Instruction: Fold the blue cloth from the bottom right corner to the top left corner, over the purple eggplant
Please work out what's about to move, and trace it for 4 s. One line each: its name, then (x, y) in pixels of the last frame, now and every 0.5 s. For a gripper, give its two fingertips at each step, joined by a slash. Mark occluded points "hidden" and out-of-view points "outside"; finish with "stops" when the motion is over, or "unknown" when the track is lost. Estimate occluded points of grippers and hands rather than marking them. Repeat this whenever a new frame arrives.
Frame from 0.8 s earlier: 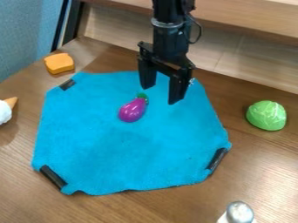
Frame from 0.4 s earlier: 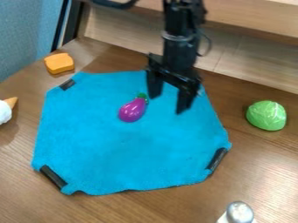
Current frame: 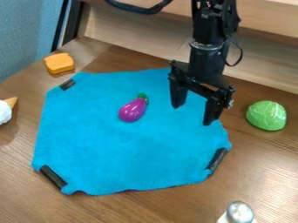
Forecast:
blue cloth: (129, 132) (129, 132) (129, 132) (131, 133) (128, 131) (123, 129) (118, 126) (112, 124) (106, 122)
purple toy eggplant: (134, 109) (134, 109) (134, 109) (136, 110) (140, 110) (144, 111) (146, 111) hidden hidden
black robot gripper: (177, 107)/(208, 124) (189, 123)/(223, 141) (197, 144)/(232, 163) (208, 155)/(228, 167) (196, 135)/(208, 142) (179, 109)/(187, 112) (158, 92)/(164, 92) (132, 86)/(137, 87) (105, 81)/(111, 81)

